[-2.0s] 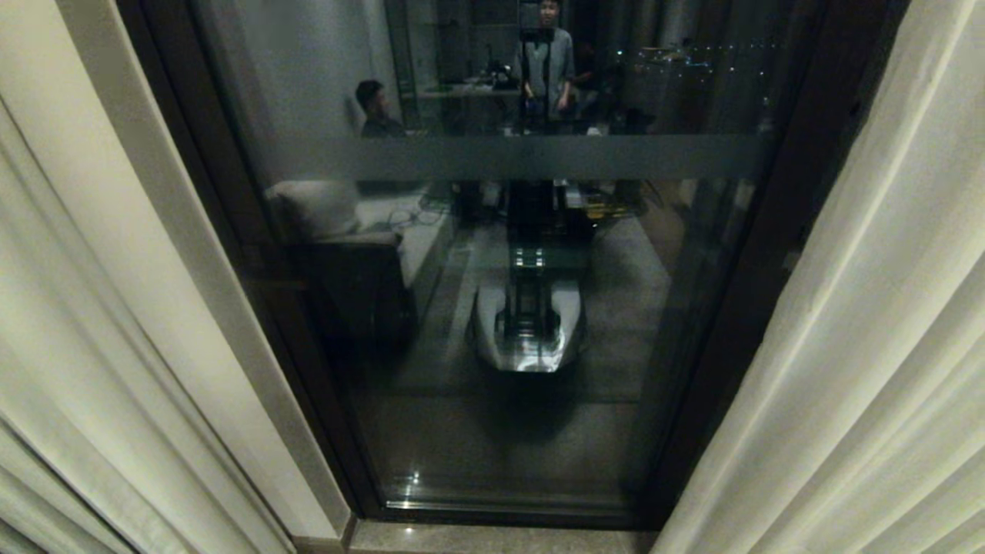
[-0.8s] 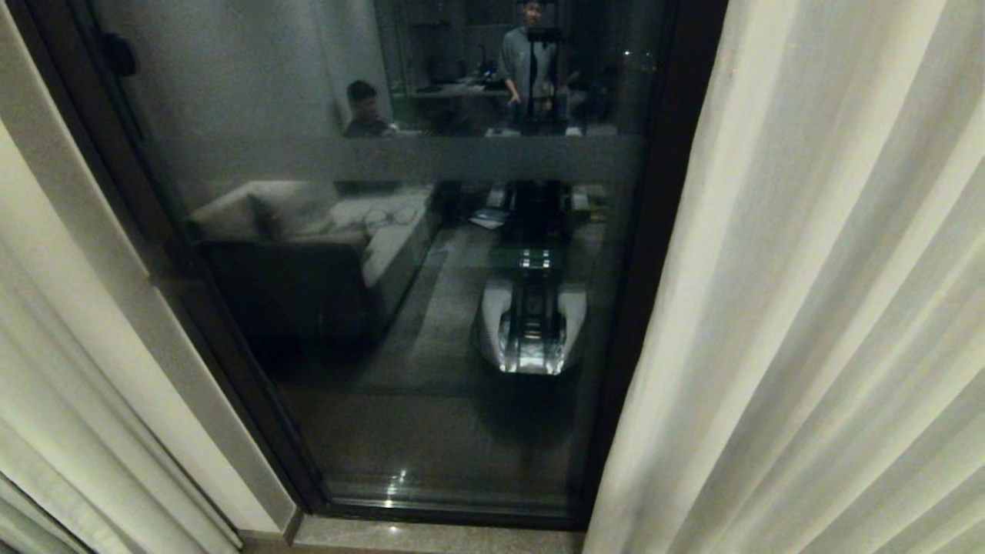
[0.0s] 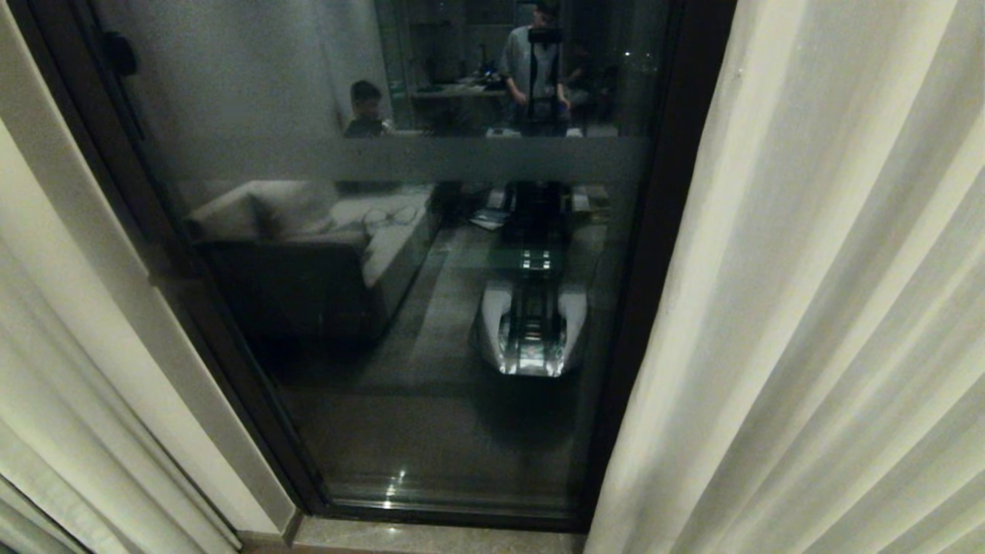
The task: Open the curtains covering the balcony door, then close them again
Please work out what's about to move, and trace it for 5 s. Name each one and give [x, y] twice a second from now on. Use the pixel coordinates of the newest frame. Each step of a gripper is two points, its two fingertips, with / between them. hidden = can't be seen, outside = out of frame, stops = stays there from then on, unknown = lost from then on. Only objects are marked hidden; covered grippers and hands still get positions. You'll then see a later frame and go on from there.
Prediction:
robot gripper: outside outside outside outside outside outside [865, 252]/[882, 239] [809, 234]/[831, 218] [814, 246]/[859, 231] [833, 229]/[898, 215] [807, 184]/[873, 179]

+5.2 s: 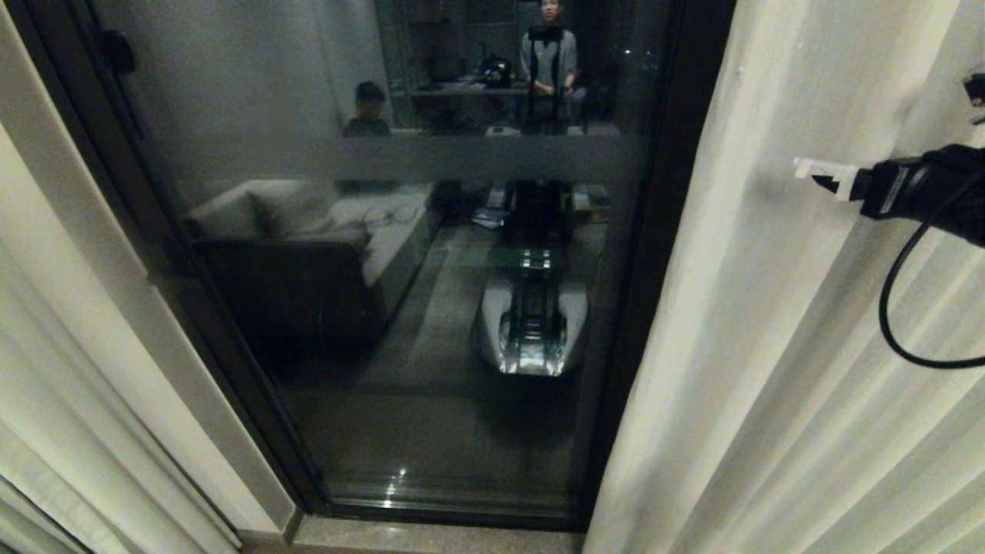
white curtain: [820, 303] [820, 303] [821, 303] [821, 303] [819, 303] [818, 302] [825, 302] [833, 304] [841, 309] [834, 308] [820, 303]
robot gripper: [796, 165]/[862, 165] [778, 147]/[846, 150] [779, 144]/[824, 147] [792, 141]/[817, 142] [812, 137]/[820, 136] [842, 132]/[847, 129] [882, 117]/[888, 112] [904, 108]/[910, 105] [906, 118]/[913, 115] [906, 124]/[912, 121] [905, 137]/[912, 134]

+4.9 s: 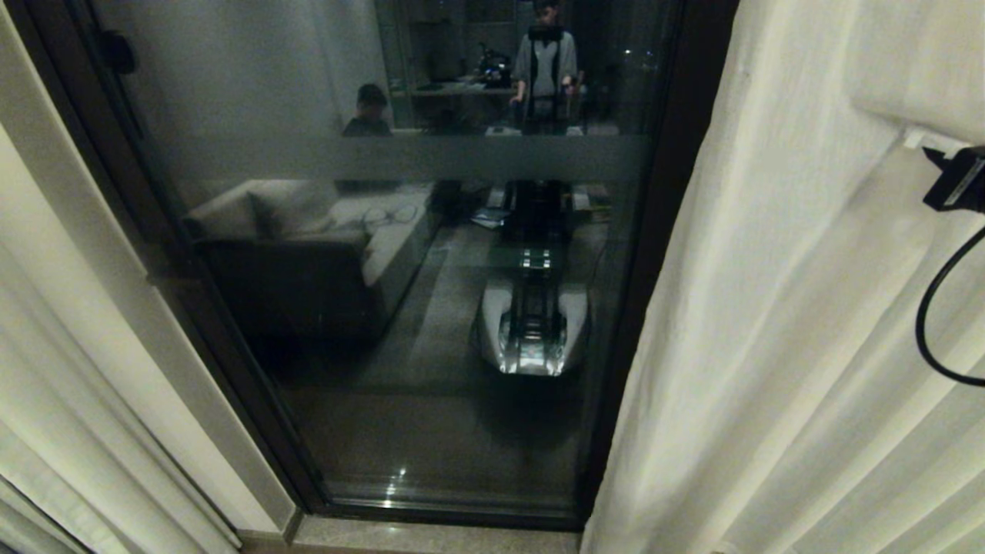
white curtain: [822, 303] [815, 302] [821, 302] [826, 302] [821, 300] [806, 295] [781, 286] [783, 285] [792, 287] stops
robot gripper: [905, 137]/[911, 134] [905, 141]/[911, 137] [903, 147]/[910, 142] [903, 151]/[910, 145] [905, 152]/[911, 146] [909, 152]/[915, 146] [906, 152]/[912, 146] [913, 151]/[920, 145] [923, 154]/[930, 148] [929, 154]/[935, 148] [938, 153]/[944, 147]

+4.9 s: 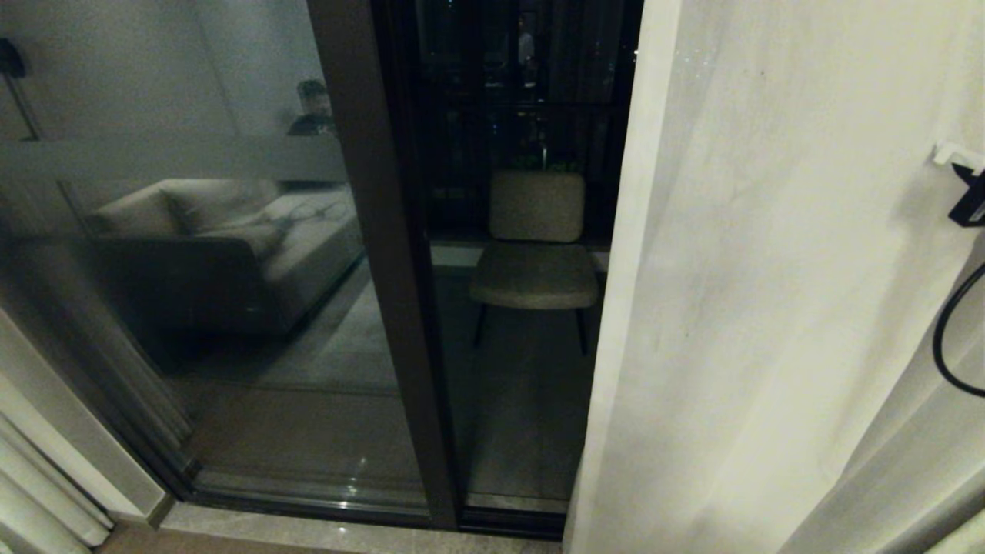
white curtain: [794, 288] [795, 292] [792, 291] [791, 292] [804, 300] [812, 299] [814, 299] [837, 316] [879, 349] [890, 358] [896, 364]

